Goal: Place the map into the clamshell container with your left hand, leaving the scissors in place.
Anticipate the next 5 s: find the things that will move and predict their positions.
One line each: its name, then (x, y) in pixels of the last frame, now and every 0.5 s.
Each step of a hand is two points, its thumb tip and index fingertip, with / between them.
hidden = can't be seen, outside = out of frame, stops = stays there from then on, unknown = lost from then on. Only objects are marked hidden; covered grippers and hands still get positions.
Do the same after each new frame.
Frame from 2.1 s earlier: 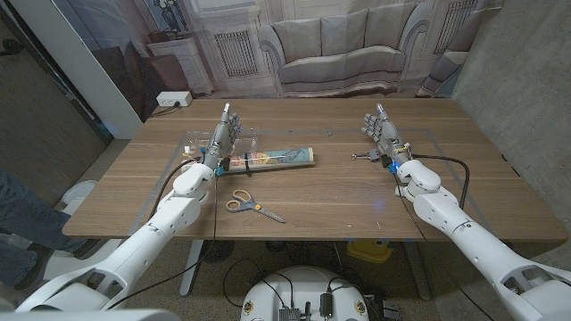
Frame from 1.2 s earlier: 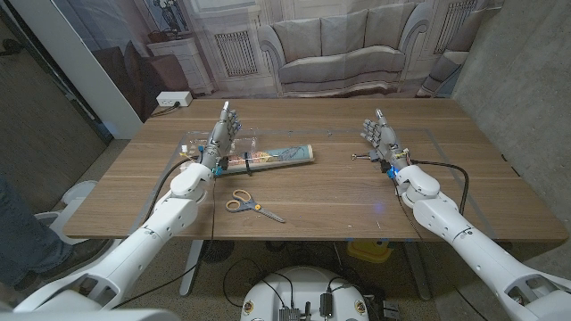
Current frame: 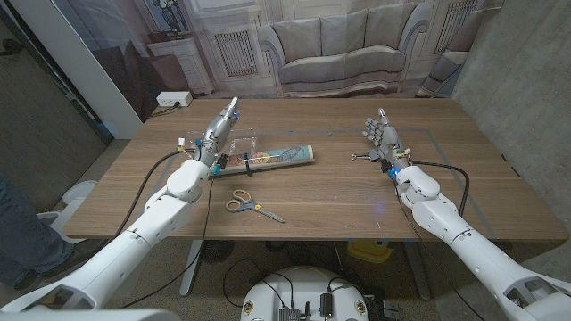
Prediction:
left robot hand: (236, 98)/(236, 109) (241, 102)/(236, 106) (247, 106)/(236, 103) (254, 110)/(237, 102) (261, 116)/(241, 103) (266, 121)/(243, 105) (268, 126)/(247, 109) (270, 128)/(250, 109) (274, 130)/(253, 110) (277, 134)/(256, 112) (279, 138)/(259, 116)

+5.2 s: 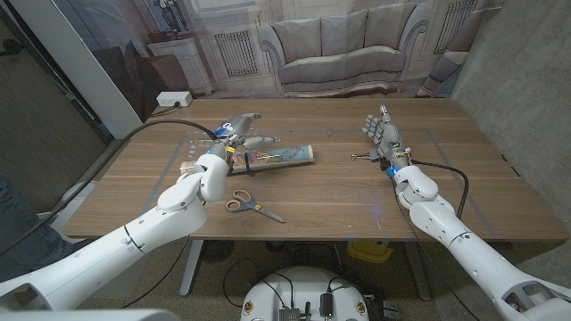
left robot hand: (279, 140)/(260, 117) (282, 143)/(263, 119) (281, 149)/(264, 120) (279, 152)/(265, 121) (277, 154)/(266, 123) (278, 158)/(269, 126) (281, 162)/(272, 130) (285, 166)/(275, 133) (286, 168)/(278, 135) stops

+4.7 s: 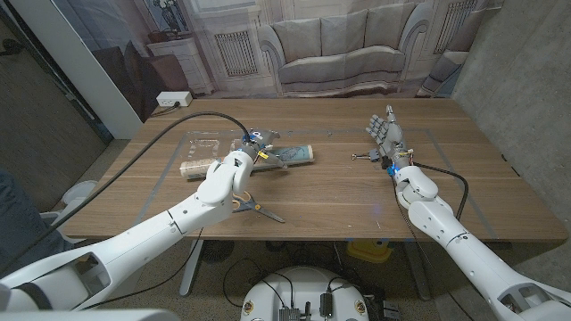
left robot hand: (286, 169)/(279, 136) (289, 170)/(282, 138) (289, 170)/(283, 140) (289, 171)/(284, 141) (288, 171)/(284, 144) (286, 169)/(283, 146) (285, 169)/(282, 148) (285, 169)/(284, 150) (286, 169)/(285, 150) (286, 168)/(284, 148) (283, 166)/(281, 146)

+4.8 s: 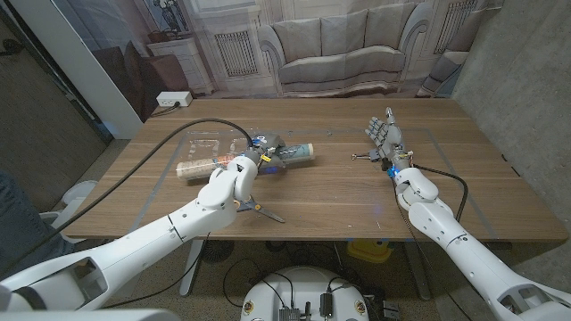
rolled-up map: (245, 160) (240, 159) (233, 156) (226, 155) (218, 151) (210, 147) (202, 144) (195, 141) (190, 137) (188, 132) (190, 128)
left robot hand: (285, 167)/(283, 147) (280, 165)/(278, 145) (275, 162)/(273, 143) (268, 160)/(267, 141) (261, 156)/(260, 136) (254, 152)/(253, 132) (246, 148)/(245, 129) (240, 144)/(239, 126) (235, 140)/(234, 122) (233, 136)/(233, 118) (234, 132)/(234, 115)

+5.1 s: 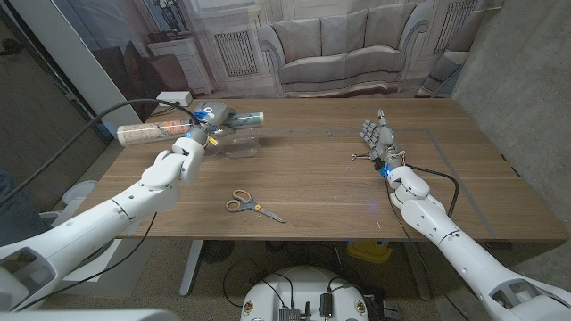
rolled-up map: (191, 128) (195, 126) (199, 126) (203, 128) (206, 130) (208, 131) (209, 131) (210, 135) (209, 136) (208, 140) (207, 141)
left robot hand: (234, 132)/(235, 115) (236, 131)/(237, 115) (239, 132)/(241, 116) (241, 134)/(244, 118) (243, 137)/(245, 121) (244, 138)/(247, 122) (244, 139)/(247, 123) (245, 142)/(248, 125) stops

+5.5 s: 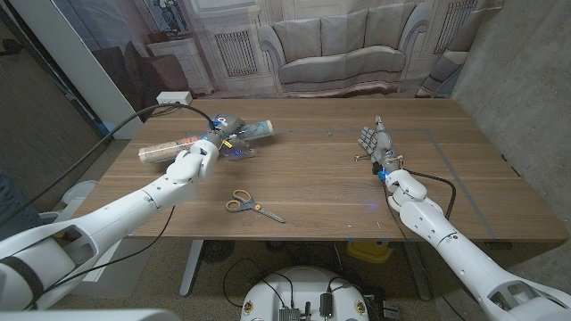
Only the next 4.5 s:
left robot hand: (249, 145)/(244, 125) (251, 142)/(242, 123) (252, 139)/(240, 120) (254, 137)/(239, 119) (254, 135)/(237, 117) (252, 132)/(236, 114) (250, 129)/(237, 112) (249, 127)/(236, 110) (251, 123)/(236, 106) (253, 119)/(236, 102)

